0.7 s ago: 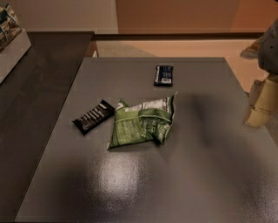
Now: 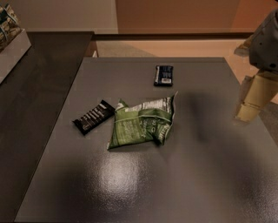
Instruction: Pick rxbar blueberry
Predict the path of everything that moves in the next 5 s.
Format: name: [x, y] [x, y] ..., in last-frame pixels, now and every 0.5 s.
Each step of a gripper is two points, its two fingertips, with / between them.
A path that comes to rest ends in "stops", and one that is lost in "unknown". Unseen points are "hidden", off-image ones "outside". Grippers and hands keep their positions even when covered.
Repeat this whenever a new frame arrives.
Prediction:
robot gripper: [239, 122]/[235, 52] [217, 106]/[228, 47] [195, 90]/[220, 41] [180, 75]/[213, 38] [166, 69]/[212, 42] [157, 67]/[211, 49] [153, 68]/[208, 55] [149, 69]/[204, 62] [146, 71]/[200, 67] [144, 74]/[195, 72] [147, 77]/[189, 75]

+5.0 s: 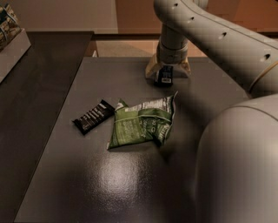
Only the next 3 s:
dark blue snack bar: [164, 76] [165, 75] [167, 74] [168, 71] [170, 65] [174, 55] [176, 44]
robot gripper: [147, 77]/[189, 75] [155, 77]/[180, 76] [159, 76]/[177, 75] [161, 72]/[179, 71] [164, 66]/[181, 64] [167, 57]/[184, 54] [170, 47]/[187, 44]

